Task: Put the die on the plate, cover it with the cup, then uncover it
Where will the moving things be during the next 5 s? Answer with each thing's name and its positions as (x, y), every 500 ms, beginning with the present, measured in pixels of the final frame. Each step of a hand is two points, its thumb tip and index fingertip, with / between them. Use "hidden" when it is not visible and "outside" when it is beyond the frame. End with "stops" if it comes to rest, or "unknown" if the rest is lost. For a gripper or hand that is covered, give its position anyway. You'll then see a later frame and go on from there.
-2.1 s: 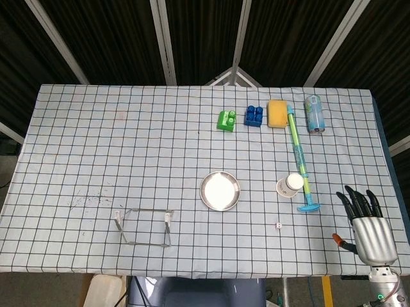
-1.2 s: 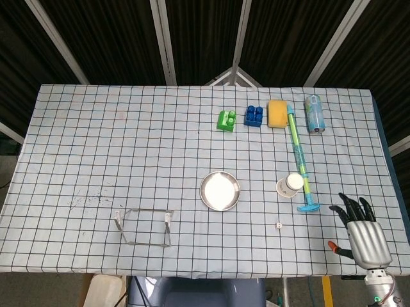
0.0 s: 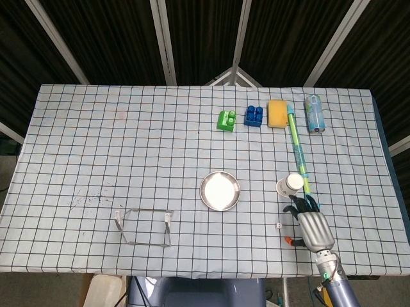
right robot hand: (286, 238)/(284, 211) (283, 236)/(281, 210) (281, 231)/(281, 213) (278, 233)/(278, 215) (275, 230)/(275, 214) (274, 230)/(274, 214) (274, 229)/(275, 215) (275, 227)/(275, 217) (277, 227)/(277, 218) (279, 227)/(280, 220) (279, 228)/(280, 221)

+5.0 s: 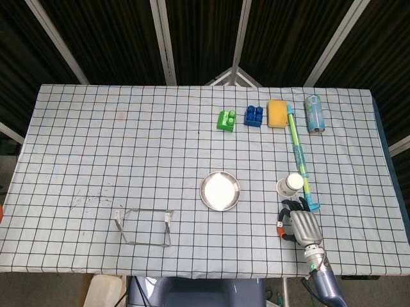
small white die: (280, 224) (278, 224) (274, 211) (242, 197) (217, 191) (217, 190) (220, 188) stops
right robot hand: (279, 228)/(280, 221) (277, 228)/(279, 221) (274, 215)/(274, 207) (242, 201)/(242, 194) (217, 194)/(216, 187) (217, 195)/(215, 185) (222, 199)/(216, 174) (234, 195)/(224, 156) (286, 191)/(283, 151) (294, 196)/(292, 160) (297, 196)/(295, 163)

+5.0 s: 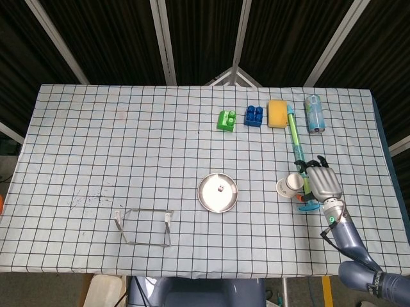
white paper cup: (290, 185) (288, 187) (286, 186) (284, 186) (262, 187) (229, 189) (216, 188) (215, 187) (219, 193) (214, 200) (209, 191)
round metal plate: (218, 193) (218, 193) (218, 193) (218, 193) (218, 193) (218, 193) (218, 193) (218, 193) (220, 196) (218, 202) (214, 198)
right robot hand: (297, 196)/(295, 163) (292, 196)/(291, 165) (290, 192)/(288, 164) (287, 191)/(286, 173) (266, 193)/(264, 174) (233, 195)/(229, 175) (220, 194)/(216, 175) (218, 192)/(214, 174) (223, 199)/(218, 181) (218, 205)/(211, 187) (213, 197)/(208, 178)

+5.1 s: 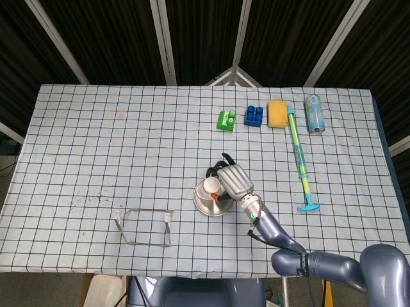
white paper cup: (208, 189) (215, 182) (224, 183) (221, 192) (209, 183) (220, 173) (233, 173) (259, 162) (281, 166) (291, 168) (291, 172)
round metal plate: (213, 196) (217, 190) (223, 188) (222, 189) (212, 184) (217, 178) stops
right robot hand: (213, 194)/(208, 176) (219, 188)/(214, 170) (228, 189)/(223, 171) (224, 200)/(218, 181) (211, 189)/(206, 171) (222, 180)/(218, 162) (236, 181)/(232, 162) (260, 169)/(259, 151) (282, 172)/(281, 154) (291, 175)/(291, 157) (291, 178)/(291, 161)

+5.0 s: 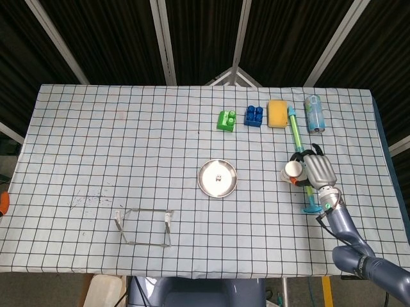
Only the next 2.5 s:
white paper cup: (291, 172) (286, 170) (284, 170) (283, 172) (283, 176) (284, 177)
right robot hand: (291, 178)/(291, 161) (286, 177)/(286, 159) (284, 176)/(284, 158) (283, 181)/(282, 156) (286, 190)/(284, 152) (291, 191)/(289, 150)

